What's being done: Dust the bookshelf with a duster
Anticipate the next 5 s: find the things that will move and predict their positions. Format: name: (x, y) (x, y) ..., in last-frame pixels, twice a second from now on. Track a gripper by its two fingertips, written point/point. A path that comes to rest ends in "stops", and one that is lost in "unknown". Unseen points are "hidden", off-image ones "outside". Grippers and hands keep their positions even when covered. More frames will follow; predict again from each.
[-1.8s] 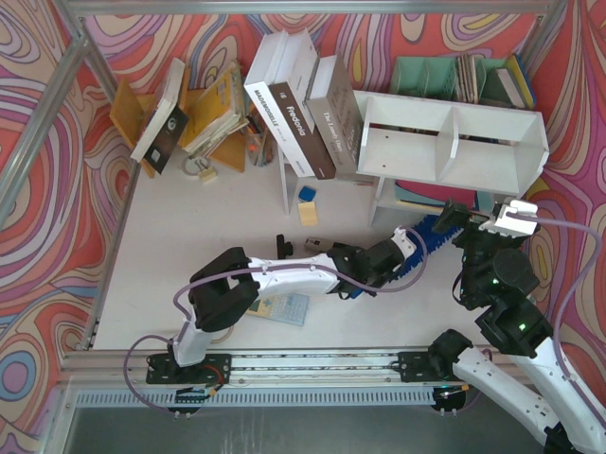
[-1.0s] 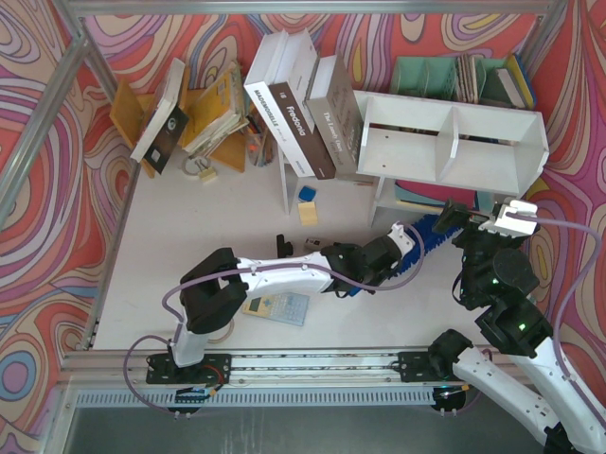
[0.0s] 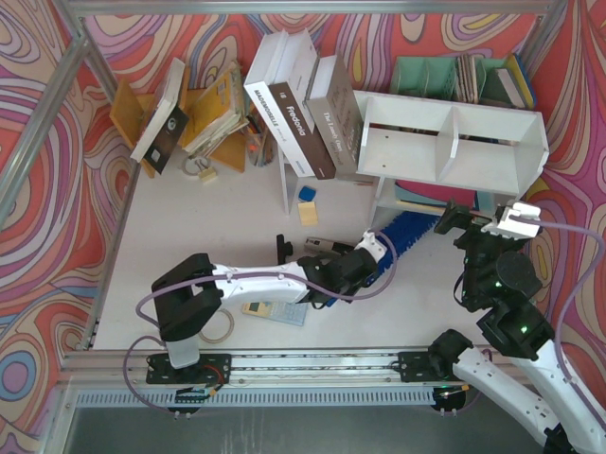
blue microfiber duster: (383, 250) (355, 253) (352, 254) (355, 253) (349, 256) (354, 255) (352, 253) (353, 254) (350, 254) (352, 261) (352, 266)
robot's left gripper: (348, 281)/(355, 287) (320, 289)/(328, 294) (313, 296)/(321, 301) (311, 299)/(319, 304) (305, 300)/(313, 305) (309, 301)/(317, 307) (307, 296)/(315, 302) (308, 300)/(315, 305) (307, 295)/(315, 300) (301, 304)/(308, 310) (293, 313)/(299, 321)

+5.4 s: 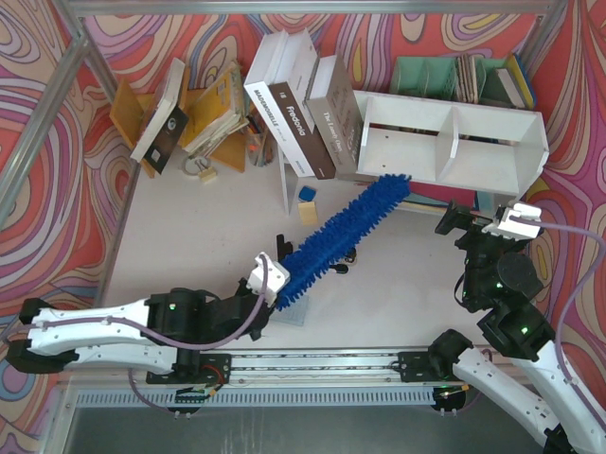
blue microfiber duster: (328, 248) (332, 262) (326, 260) (334, 263) (326, 261) (295, 245) (279, 235) (288, 229) (297, 225) (313, 223) (324, 223)
robot's left gripper: (267, 302)/(275, 309) (265, 317)/(272, 324) (268, 314)/(275, 321) (268, 319)/(275, 325) (265, 313)/(273, 320) (243, 304)/(251, 310) (243, 291)/(253, 295) (265, 278)/(275, 280) (269, 274)/(278, 276) (303, 274)/(312, 277) (297, 272)/(306, 276)
robot's right gripper: (455, 200)/(499, 211) (455, 200)/(499, 211) (455, 200)/(499, 211) (456, 200)/(499, 211) (456, 200)/(499, 211) (454, 199)/(498, 210) (455, 199)/(499, 210) (454, 199)/(497, 210) (446, 196)/(489, 205) stops

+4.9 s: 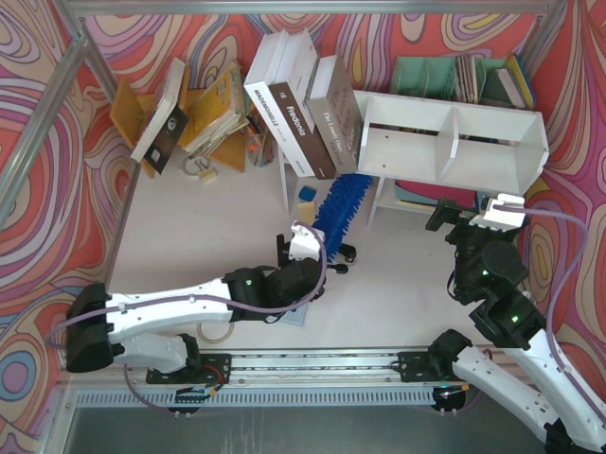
blue microfiber duster: (330, 222) (303, 226) (285, 229) (328, 226) (313, 225) (271, 229) (287, 235) (282, 233) (288, 232) (285, 226) (274, 221)
robot's left gripper: (306, 273)/(315, 277) (256, 271)/(265, 273) (268, 273)/(277, 275) (311, 275)/(320, 278) (289, 269)/(299, 272) (255, 272)/(264, 274) (269, 285)/(278, 287) (267, 284)/(277, 285) (269, 282)/(278, 283) (270, 290)/(279, 292) (258, 268)/(268, 270)

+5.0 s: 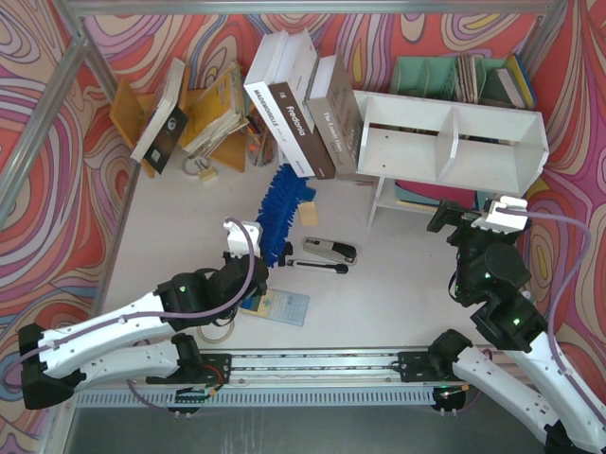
blue microfiber duster: (274, 221) (290, 215) (329, 218) (345, 225) stops
robot's left gripper: (257, 267)/(267, 269) (271, 263)/(280, 265) (312, 273)/(321, 277) (319, 284)/(328, 288) (312, 292)/(321, 296) (306, 279)/(315, 282) (310, 284)/(319, 287) (306, 286)/(315, 289) (308, 275)/(317, 279) (311, 283)/(320, 287) (308, 274)/(317, 277)

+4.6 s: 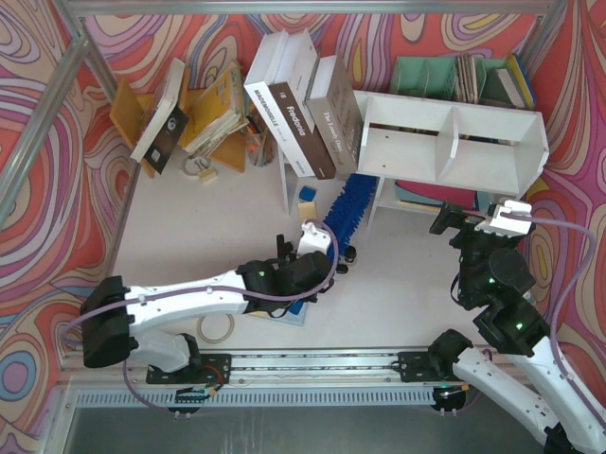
blue microfiber duster: (340, 223) (341, 226) (337, 224) (330, 220) (338, 225) (339, 225) (335, 221) (334, 221) (332, 221) (323, 223) (314, 225)
robot's left gripper: (310, 281)/(318, 284) (310, 276)/(319, 279) (310, 285)/(318, 289) (302, 266)/(311, 269) (313, 282)/(322, 286) (307, 285)/(315, 289) (313, 280)/(321, 283) (310, 286)/(319, 290) (308, 273)/(317, 276) (313, 292)/(321, 296) (305, 288)/(313, 291)

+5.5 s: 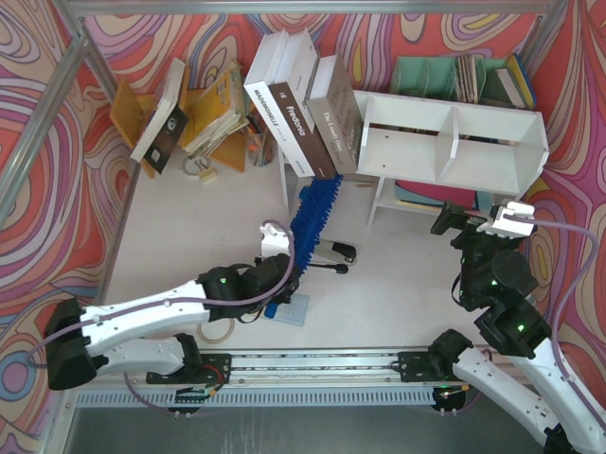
blue microfiber duster: (306, 226) (282, 238) (245, 252) (202, 241) (225, 214) (241, 198) (241, 199) (245, 196) (259, 208) (263, 228) (256, 205)
robot's left gripper: (283, 283)/(292, 285) (250, 296)/(259, 299) (213, 305)/(222, 307) (173, 308)/(182, 309) (198, 286)/(207, 289) (227, 273)/(236, 274) (226, 267)/(235, 268) (236, 263)/(245, 263) (248, 272)/(257, 272) (249, 286)/(258, 286) (244, 262)/(253, 262)

